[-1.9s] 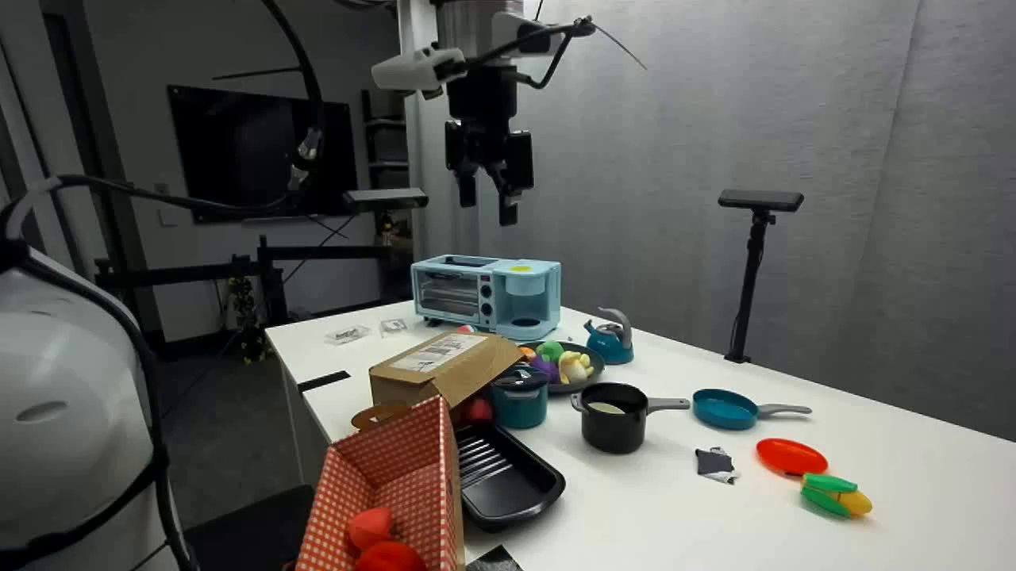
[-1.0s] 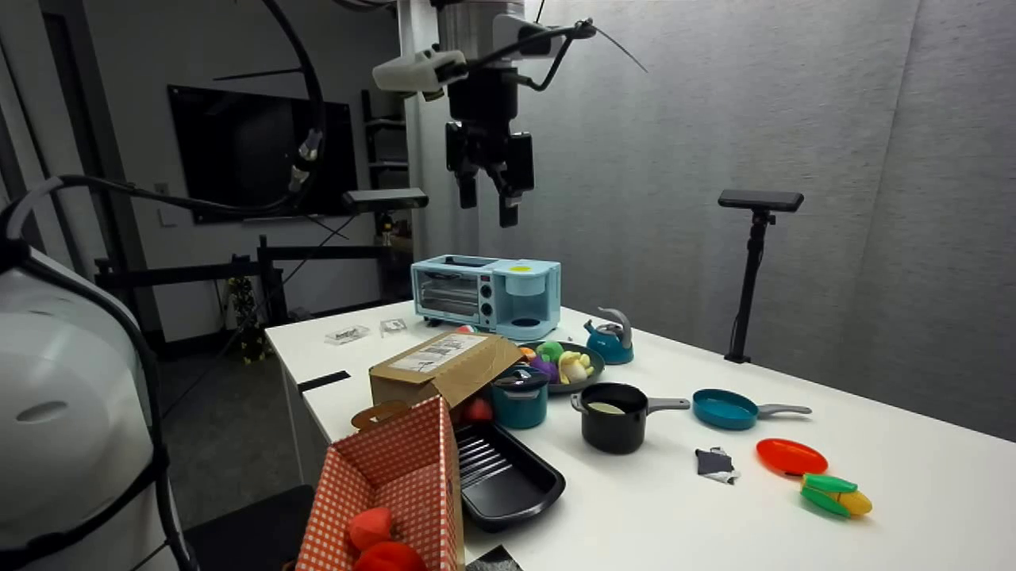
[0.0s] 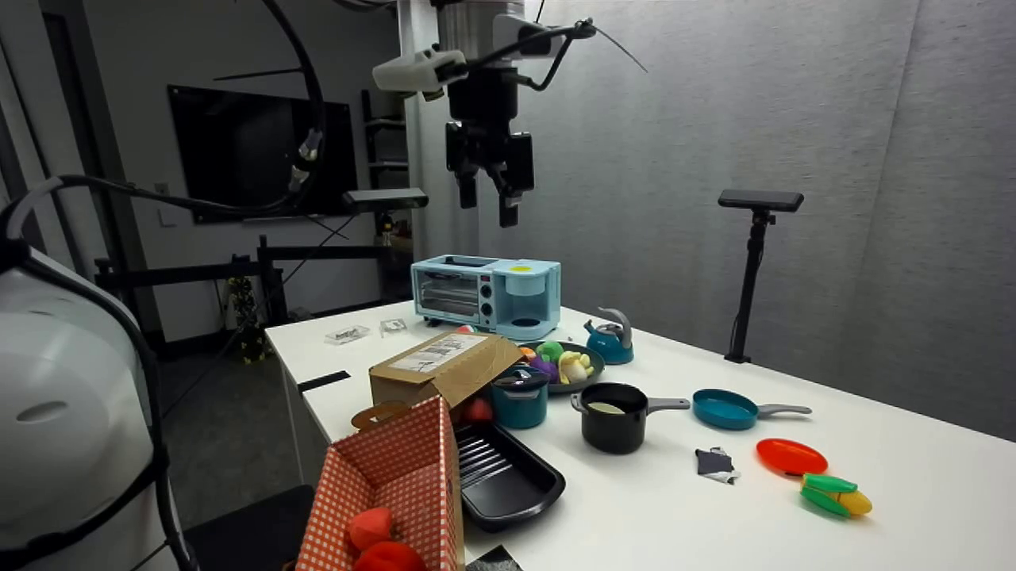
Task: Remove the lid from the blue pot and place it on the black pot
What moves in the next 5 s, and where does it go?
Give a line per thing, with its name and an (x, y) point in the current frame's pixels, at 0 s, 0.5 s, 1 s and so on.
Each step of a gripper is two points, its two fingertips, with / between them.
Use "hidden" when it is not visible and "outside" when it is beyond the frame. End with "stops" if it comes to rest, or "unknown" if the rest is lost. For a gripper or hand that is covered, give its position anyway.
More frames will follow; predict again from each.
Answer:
gripper: (509, 226)/(473, 209) (509, 226)/(473, 209) (509, 226)/(473, 209) (509, 226)/(473, 209) (509, 226)/(473, 209) (511, 234)/(474, 216) (526, 263)/(486, 244) (530, 320)/(484, 298) (531, 358)/(480, 338) (556, 347)/(502, 337) (546, 356)/(493, 349)

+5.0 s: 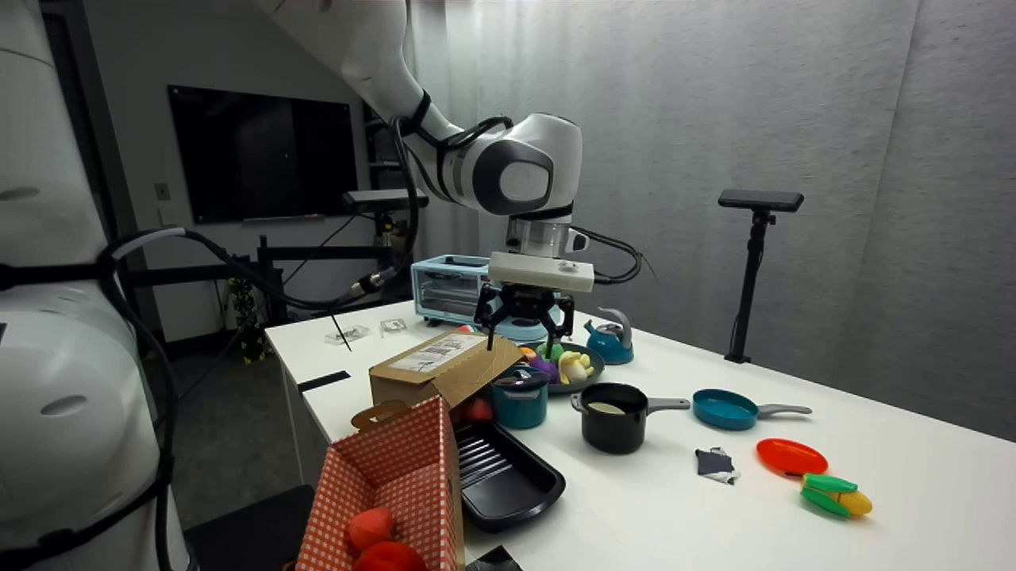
gripper: (546, 356)/(493, 349) (518, 361)/(467, 353) (517, 361)/(467, 353) (522, 362)/(472, 355) (531, 363)/(484, 364) (532, 361)/(487, 365) (537, 357)/(493, 362) (547, 367)/(502, 372) (542, 377)/(498, 382) (539, 374)/(496, 380) (531, 367)/(492, 374)

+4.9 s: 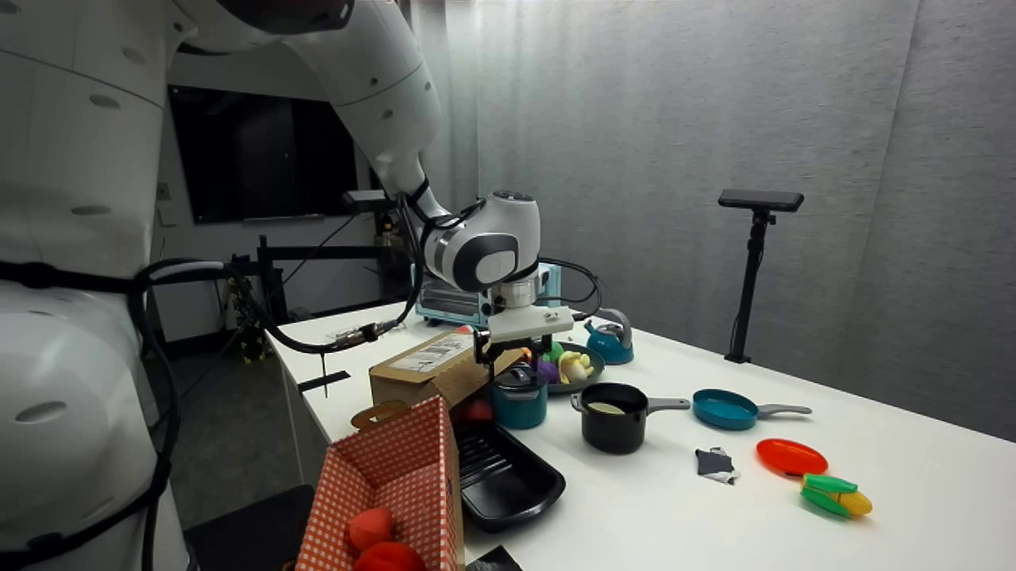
round glass pot lid: (519, 379) (519, 379) (519, 379) (519, 379) (528, 372) (546, 361) (583, 357) (608, 362) (618, 373) (612, 389) (608, 419)
gripper: (532, 368)/(493, 375) (526, 369)/(495, 374) (527, 370)/(501, 374) (521, 370)/(515, 372) (527, 368)/(520, 369) (549, 353)/(543, 354) (585, 347)/(578, 348) (614, 353)/(607, 353) (625, 364)/(618, 364) (615, 379)/(607, 379) (616, 384)/(597, 383)

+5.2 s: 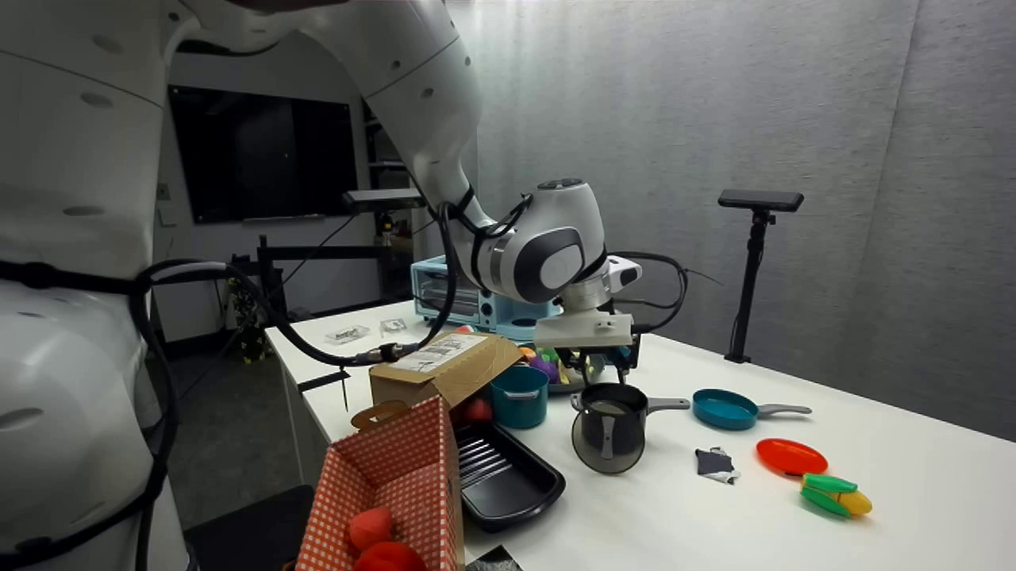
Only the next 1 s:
round glass pot lid: (608, 436) (603, 481) (603, 481)

